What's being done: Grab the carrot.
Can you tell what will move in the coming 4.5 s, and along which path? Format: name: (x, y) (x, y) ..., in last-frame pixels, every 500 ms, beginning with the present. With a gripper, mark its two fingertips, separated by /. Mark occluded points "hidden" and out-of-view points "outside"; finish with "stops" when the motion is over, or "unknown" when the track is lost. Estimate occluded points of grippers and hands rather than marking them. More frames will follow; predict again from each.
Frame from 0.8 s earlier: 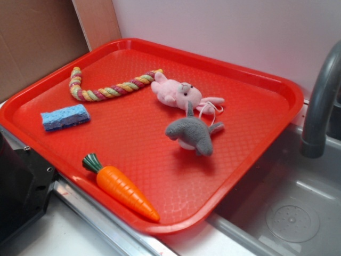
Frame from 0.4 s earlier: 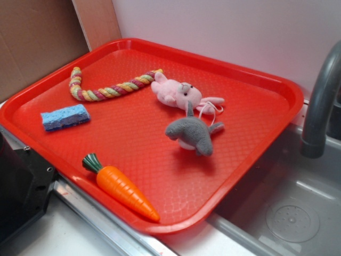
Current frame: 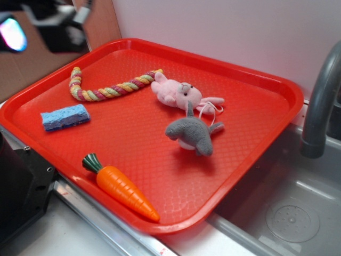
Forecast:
orange toy carrot: (121, 188) (121, 188) (121, 188) (121, 188) (124, 185) (127, 182) (130, 179) (111, 121) (93, 30) (90, 31)
robot's right gripper: (30, 57)/(75, 58) (110, 135)/(164, 140) (81, 149)/(133, 155) (81, 150)/(133, 155) (98, 187)/(148, 190) (136, 191)/(185, 199) (137, 193)/(178, 203) (106, 97)/(131, 114) (94, 32)/(118, 42) (93, 36)/(117, 41)

